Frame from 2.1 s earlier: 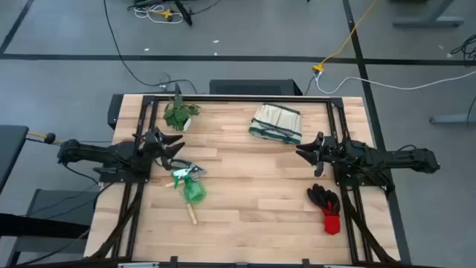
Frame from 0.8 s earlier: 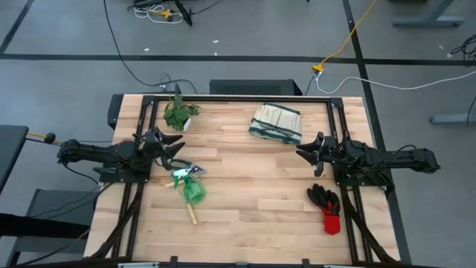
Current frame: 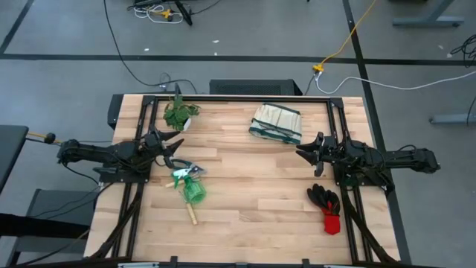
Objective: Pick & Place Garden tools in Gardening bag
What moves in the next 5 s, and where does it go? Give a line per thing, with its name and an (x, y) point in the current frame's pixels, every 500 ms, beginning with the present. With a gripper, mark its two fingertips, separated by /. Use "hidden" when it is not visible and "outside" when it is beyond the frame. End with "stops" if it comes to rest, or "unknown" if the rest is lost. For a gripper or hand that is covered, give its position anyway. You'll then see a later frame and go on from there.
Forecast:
robot's right gripper: (296, 151)/(296, 146) (306, 131)/(307, 127) (286, 128)/(289, 124) (268, 134)/(271, 129) (261, 142)/(264, 137) (261, 139)/(266, 132) (258, 138)/(263, 129) (258, 138)/(263, 129) (258, 136)/(263, 128) (259, 134)/(264, 126) (262, 130)/(267, 123)

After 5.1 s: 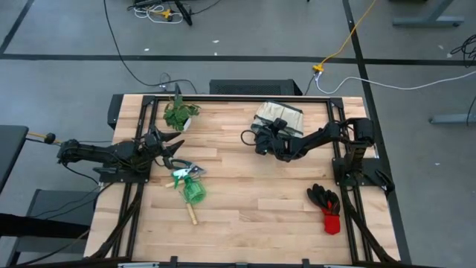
cream and green gardening bag: (278, 122) (279, 121) (277, 122) (275, 122) (271, 123) (262, 130) (253, 145) (251, 158) (254, 166) stops
robot's right gripper: (261, 130)/(267, 123) (262, 129)/(267, 122) (264, 126)/(266, 125) (265, 125)/(265, 125) (256, 124)/(256, 124) (248, 128)/(248, 128) (242, 135)/(242, 135) (243, 148)/(243, 148) (246, 151)/(246, 151) (245, 154)/(245, 154) (244, 149)/(244, 149)

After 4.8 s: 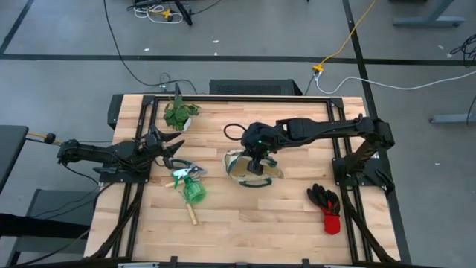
cream and green gardening bag: (253, 167) (254, 159) (254, 156) stops
robot's left gripper: (181, 134)/(184, 141) (181, 134)/(184, 141) (181, 134)/(185, 141) (181, 133)/(184, 140) (183, 138)/(186, 145) (183, 138)/(185, 146) (183, 138)/(185, 146) (183, 138)/(185, 145) (183, 138)/(185, 145) (181, 132)/(184, 139) (194, 122)/(198, 129)
robot's right gripper: (245, 153)/(245, 153) (244, 143)/(244, 143) (243, 141)/(243, 141) (242, 139)/(242, 139) (242, 139)/(242, 139) (242, 139)/(242, 139) (241, 139)/(242, 135) (247, 142)/(249, 136) (254, 157)/(255, 151) (257, 157)/(259, 150) (258, 159)/(259, 153)

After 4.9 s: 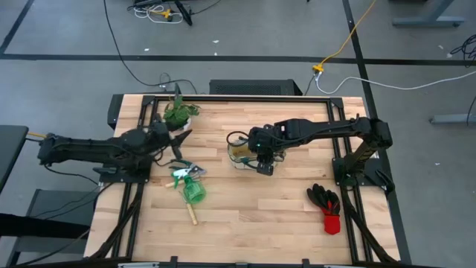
robot's left gripper: (189, 122)/(193, 129) (213, 115)/(216, 122) (232, 122)/(232, 130) (238, 131)/(238, 138) (239, 135)/(239, 142) (239, 139)/(239, 145) (240, 138)/(240, 144) (241, 137)/(241, 143) (241, 134)/(242, 141) (242, 130)/(243, 132) (240, 125)/(241, 127)
robot's right gripper: (258, 159)/(259, 152) (258, 160)/(259, 153) (259, 158)/(260, 151) (259, 156)/(260, 149) (259, 157)/(260, 149) (258, 157)/(259, 150) (257, 162)/(257, 155) (253, 163)/(254, 156) (253, 162)/(253, 159) (252, 169)/(252, 169) (250, 177)/(250, 177)

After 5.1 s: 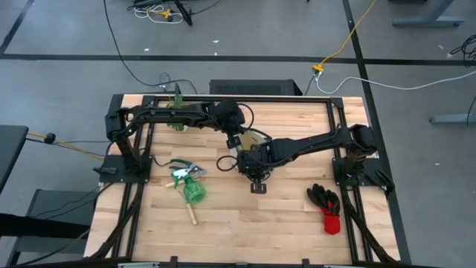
robot's left gripper: (240, 125)/(241, 127) (240, 124)/(240, 125) (240, 130)/(240, 132) (240, 130)/(240, 133) (239, 128)/(240, 134) (238, 127)/(239, 133) (235, 127)/(236, 133) (232, 122)/(233, 128) (224, 118)/(226, 124) (210, 124)/(211, 130) (195, 133)/(196, 139)
robot's right gripper: (250, 178)/(250, 178) (248, 183)/(248, 183) (250, 182)/(250, 180) (248, 183)/(248, 178) (247, 183)/(247, 176) (246, 183)/(246, 174) (245, 181)/(245, 173) (245, 180)/(245, 171) (245, 174)/(245, 165) (246, 170)/(247, 161) (248, 167)/(249, 158)

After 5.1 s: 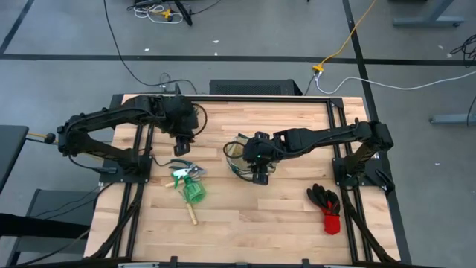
green-handled pruning shears: (187, 167) (187, 167) (187, 167) (187, 167) (187, 167) (187, 167) (187, 166) (187, 166) (187, 164) (190, 159) (190, 155)
robot's left gripper: (193, 136)/(194, 142) (183, 146)/(184, 152) (179, 151)/(179, 157) (180, 154)/(180, 159) (178, 158)/(179, 163) (179, 159)/(179, 164) (178, 160)/(178, 165) (178, 161)/(178, 166) (178, 162)/(178, 164) (178, 157)/(178, 159) (181, 147)/(181, 150)

